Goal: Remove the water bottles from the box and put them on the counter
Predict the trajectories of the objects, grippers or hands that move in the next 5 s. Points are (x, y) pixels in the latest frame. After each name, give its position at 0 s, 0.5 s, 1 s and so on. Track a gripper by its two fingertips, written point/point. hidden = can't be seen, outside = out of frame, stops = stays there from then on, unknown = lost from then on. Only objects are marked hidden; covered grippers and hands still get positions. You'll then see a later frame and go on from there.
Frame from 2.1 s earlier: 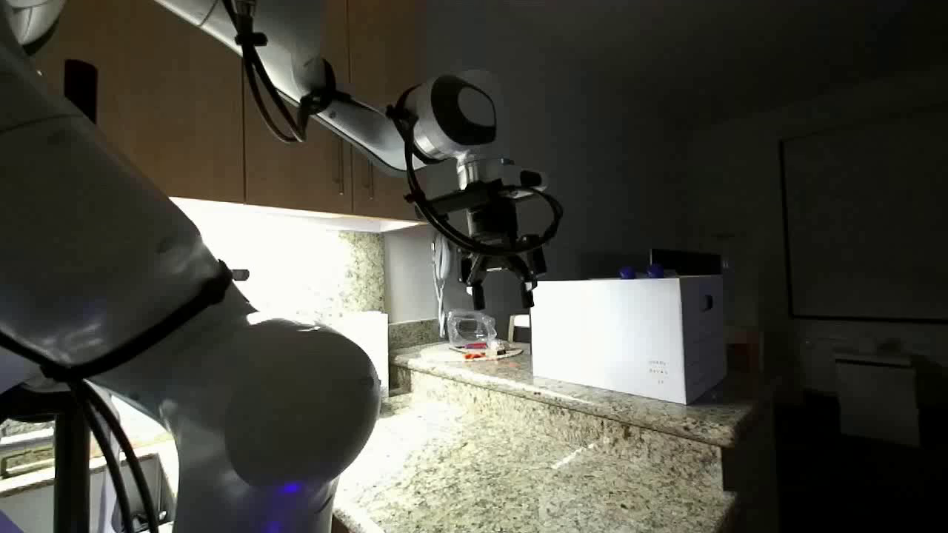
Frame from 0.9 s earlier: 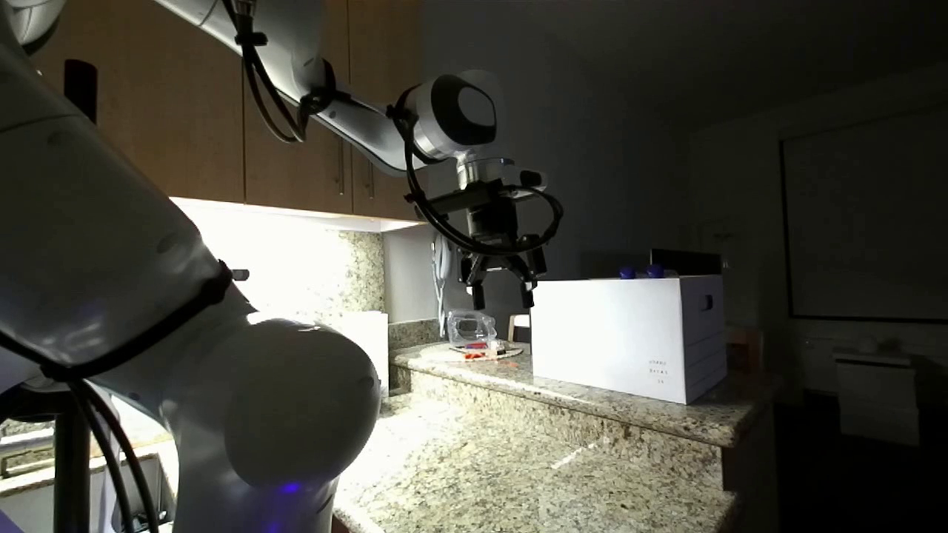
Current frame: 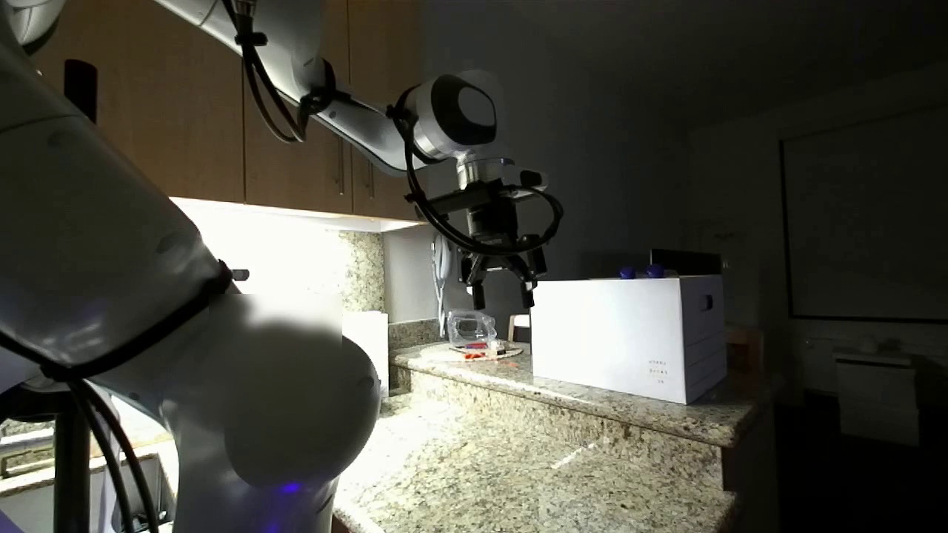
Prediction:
black two-finger gripper: (480, 308)/(529, 306) (506, 292)/(555, 286) (544, 255)/(588, 240) (599, 200)/(647, 187) (607, 207)/(655, 198) (608, 219)/(655, 210) (614, 241)/(661, 232) (621, 264)/(667, 255) (628, 279)/(675, 272) stops

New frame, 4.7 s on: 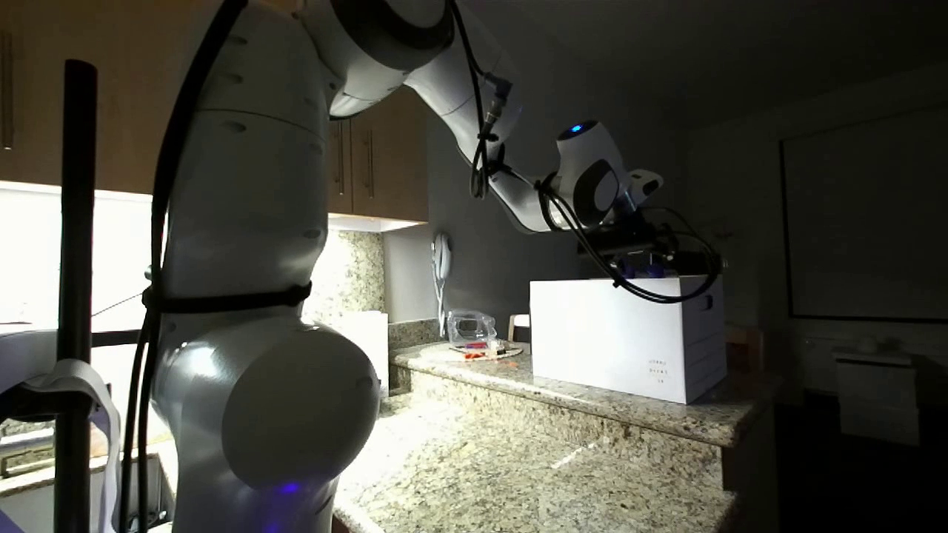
black two-finger gripper: (624, 281)/(670, 277) (627, 277)/(672, 270) (628, 279)/(672, 272) (629, 279)/(673, 273) (631, 273)/(676, 269) (637, 279)/(681, 276) (628, 281)/(668, 278) (633, 277)/(653, 276) stops

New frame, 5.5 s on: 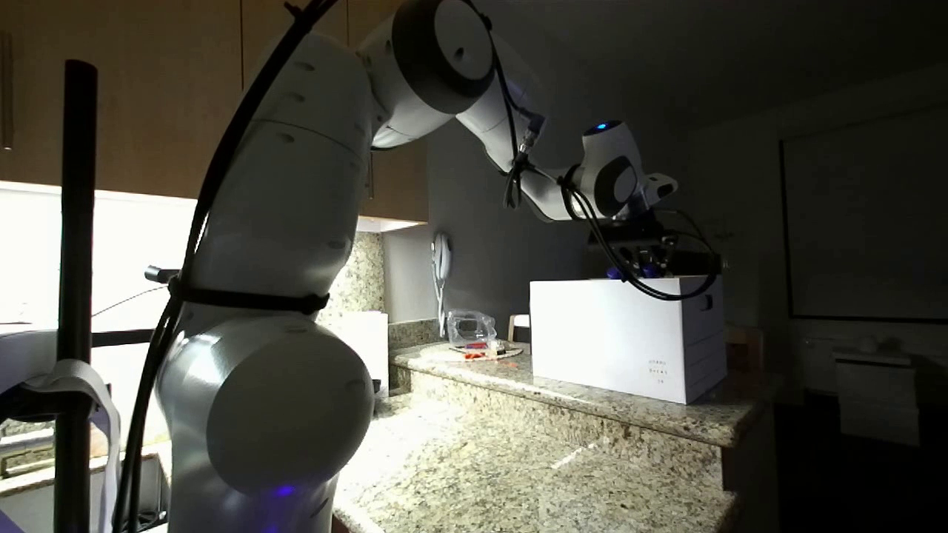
clear water bottle with blue cap: (653, 306) (653, 304) (651, 287) (649, 261) (644, 239) (633, 229) (618, 232) (570, 244) (517, 286) (478, 331) (475, 347)
black two-finger gripper: (643, 275)/(658, 274) (643, 273)/(657, 271) (639, 256)/(654, 254) (635, 229)/(650, 228) (631, 208)/(646, 205) (621, 197)/(636, 194) (606, 199)/(621, 196) (559, 210)/(575, 207) (509, 252)/(525, 250) (471, 294)/(487, 293) (466, 310)/(480, 307)

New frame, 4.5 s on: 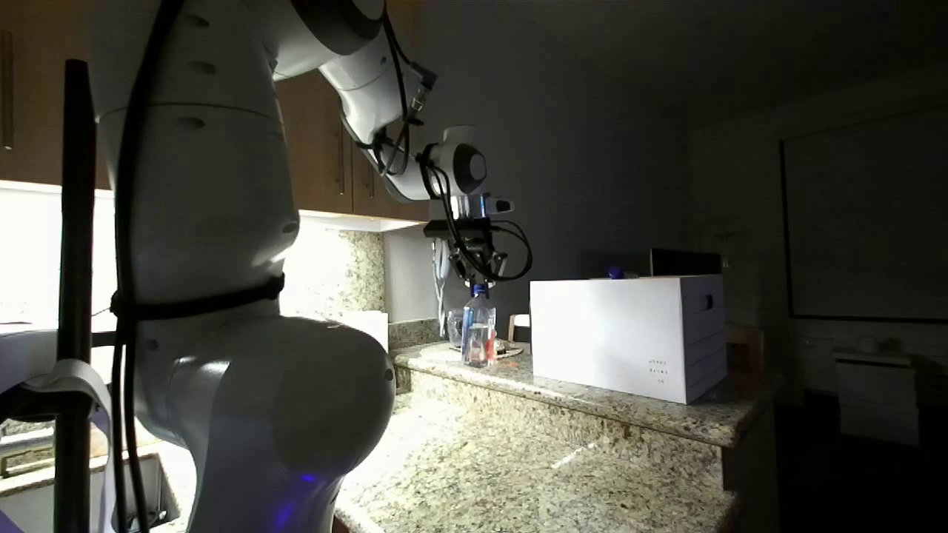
clear water bottle with blue cap: (478, 330) (476, 346) (473, 361) (469, 371) (462, 370) (448, 369) (436, 370) (444, 382) (448, 405) (450, 417) (451, 419)
black two-finger gripper: (471, 293)/(487, 292) (466, 309)/(480, 306) (461, 324)/(473, 321) (456, 333)/(467, 328) (448, 330)/(461, 327) (438, 330)/(452, 332) (430, 330)/(443, 334) (438, 343)/(451, 347) (442, 364)/(456, 365) (444, 376)/(458, 374) (440, 375)/(462, 372)

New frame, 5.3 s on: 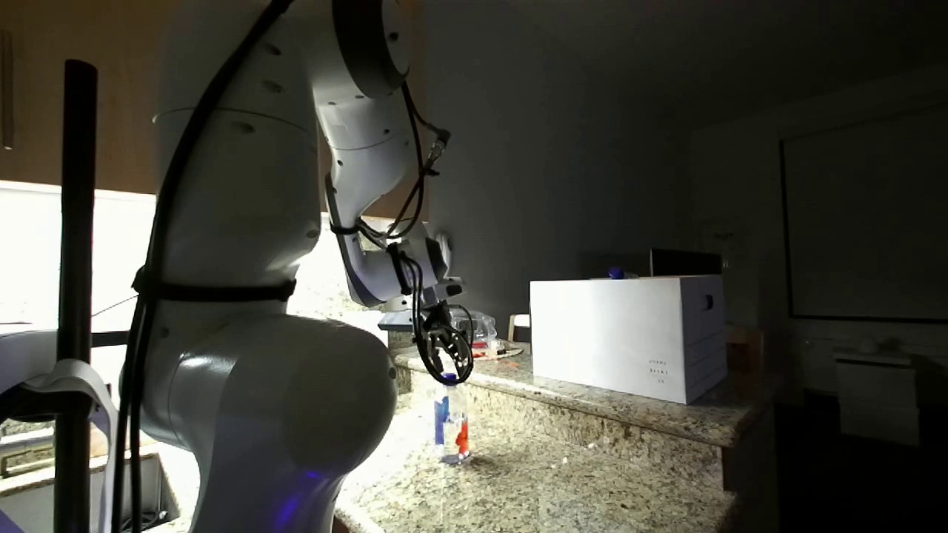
black two-finger gripper: (437, 375)/(467, 372) (442, 332)/(472, 327) (448, 289)/(478, 283) (455, 271)/(484, 264) (478, 262)/(508, 253) (530, 254)/(561, 241) (573, 261)/(604, 246) (586, 265)/(619, 252) (598, 272)/(631, 261) (607, 277)/(641, 267) (607, 281)/(640, 272)

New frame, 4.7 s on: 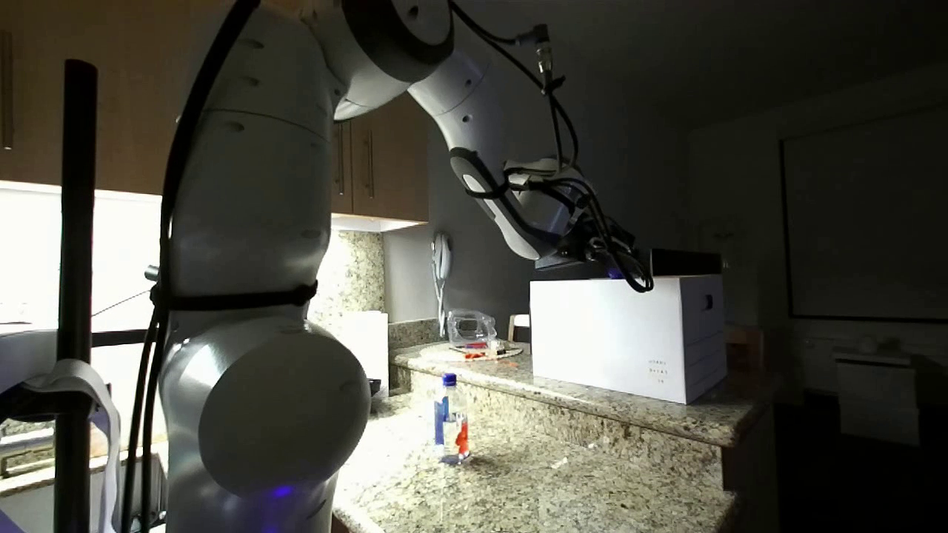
clear water bottle with blue cap: (616, 308) hidden hidden hidden (631, 292) (628, 271) (619, 256) (610, 242) (598, 234) (571, 268) (544, 302)
black two-finger gripper: (607, 277)/(641, 266) (607, 282)/(640, 275) (610, 280)/(634, 274) (613, 277)/(628, 273) (612, 264)/(625, 259) (605, 244)/(618, 238) (595, 229)/(608, 223) (586, 213)/(598, 207) (575, 204)/(587, 198) (553, 232)/(567, 227) (531, 261)/(546, 255)

